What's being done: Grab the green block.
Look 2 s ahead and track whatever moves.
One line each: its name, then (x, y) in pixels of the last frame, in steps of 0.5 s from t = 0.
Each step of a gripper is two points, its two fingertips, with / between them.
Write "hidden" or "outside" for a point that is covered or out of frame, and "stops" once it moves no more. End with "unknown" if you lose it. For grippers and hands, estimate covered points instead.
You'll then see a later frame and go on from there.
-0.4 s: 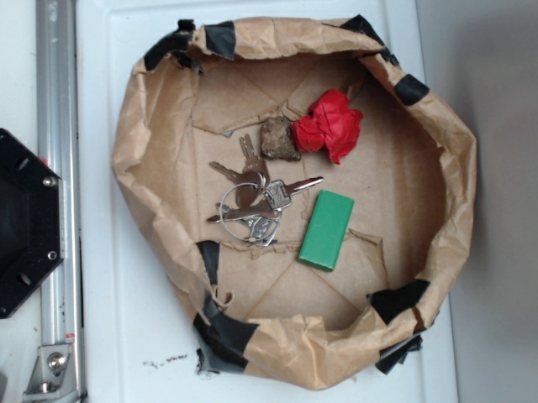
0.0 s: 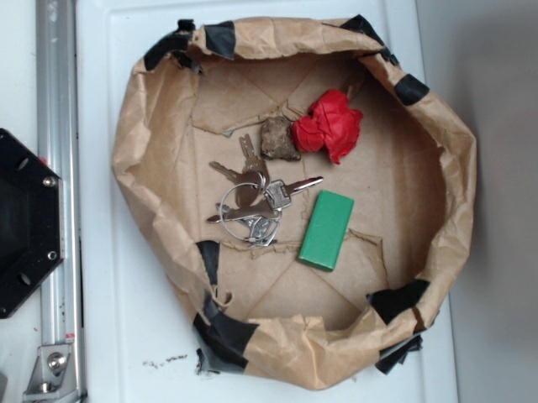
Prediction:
green block: (326, 230) (326, 230) (326, 230) (309, 231) (298, 231)
black robot gripper: outside (206, 155)/(298, 172) (282, 176)/(370, 195) (282, 205)/(337, 218) (295, 233)/(333, 246)

